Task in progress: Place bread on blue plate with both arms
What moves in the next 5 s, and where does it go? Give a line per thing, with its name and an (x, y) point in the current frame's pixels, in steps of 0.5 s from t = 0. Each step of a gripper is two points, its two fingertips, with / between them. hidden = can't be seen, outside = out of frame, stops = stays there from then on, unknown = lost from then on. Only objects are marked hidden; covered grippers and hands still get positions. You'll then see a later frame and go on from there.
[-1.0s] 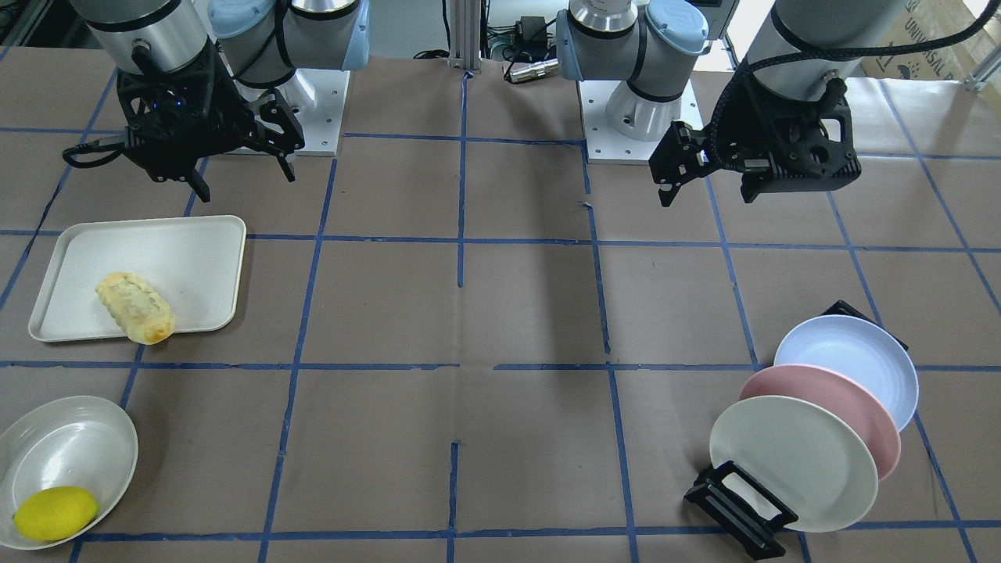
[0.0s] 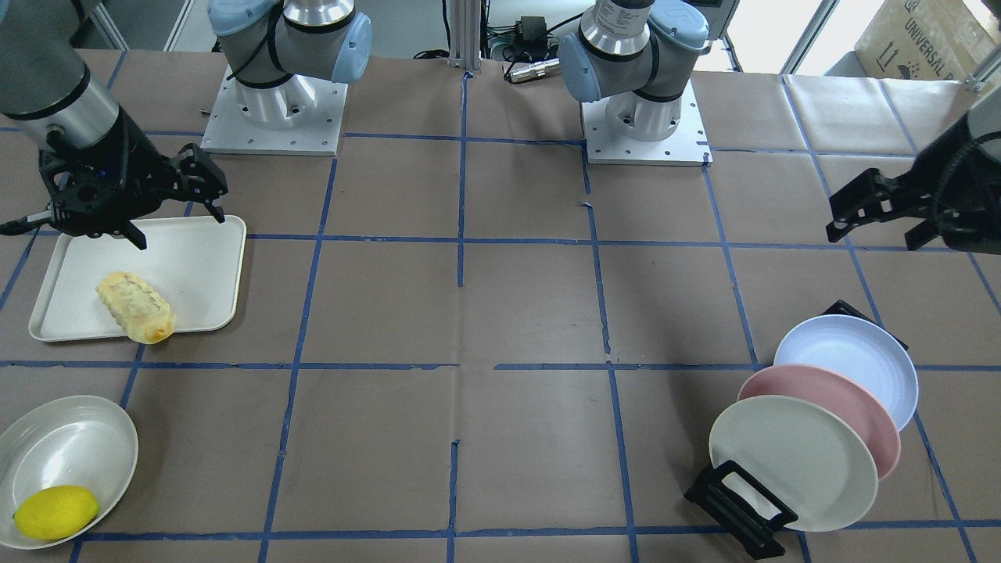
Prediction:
yellow bread loaf: (136, 306) (136, 306) (136, 306) (139, 295) (147, 269) (155, 243) (186, 222) (235, 206) (259, 199) stops
blue plate: (846, 374) (846, 374) (846, 374) (852, 373) (866, 370) (879, 367) (869, 332) (841, 273) (725, 251) (582, 269) (490, 302)
robot's left gripper: (904, 245)/(831, 238) (996, 315)/(934, 302) (970, 373)/(921, 361) (928, 382)/(890, 373) (905, 376)/(882, 371) (921, 375)/(918, 374) (972, 332)/(968, 331) (954, 260)/(949, 259) (798, 246)/(793, 244) (638, 270)/(633, 269) (556, 302)/(551, 301)
robot's right gripper: (221, 221)/(150, 245) (184, 265)/(121, 293) (161, 295)/(107, 325) (175, 290)/(133, 314) (145, 281)/(133, 286) (148, 252)/(141, 255) (200, 208)/(191, 209) (258, 181)/(249, 182) stops

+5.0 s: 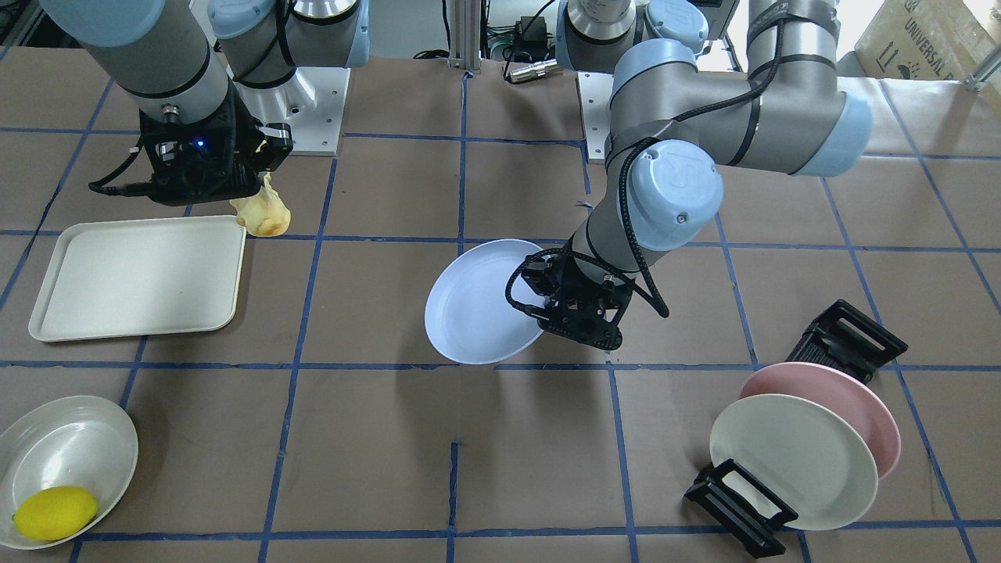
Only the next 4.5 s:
yellow bread loaf: (260, 203) (260, 204) (264, 206) (328, 254) (391, 301) (430, 337) (437, 358) (434, 366) (425, 368) (425, 368)
blue plate: (490, 302) (458, 325) stops
robot's left gripper: (556, 302)/(551, 301) (516, 329)/(512, 327) (522, 332)/(500, 326) (608, 325)/(548, 317) (692, 249)/(624, 247) (716, 214)/(642, 210) (735, 184)/(657, 176) (728, 190)/(652, 185) (714, 191)/(641, 196) (719, 197)/(645, 199)
robot's right gripper: (260, 183)/(252, 184) (260, 184)/(252, 185) (267, 188)/(259, 189) (331, 236)/(324, 238) (407, 295)/(398, 299) (431, 323)/(420, 327) (444, 341)/(433, 346) (466, 339)/(414, 361) (455, 334)/(397, 357) (390, 305)/(323, 325)

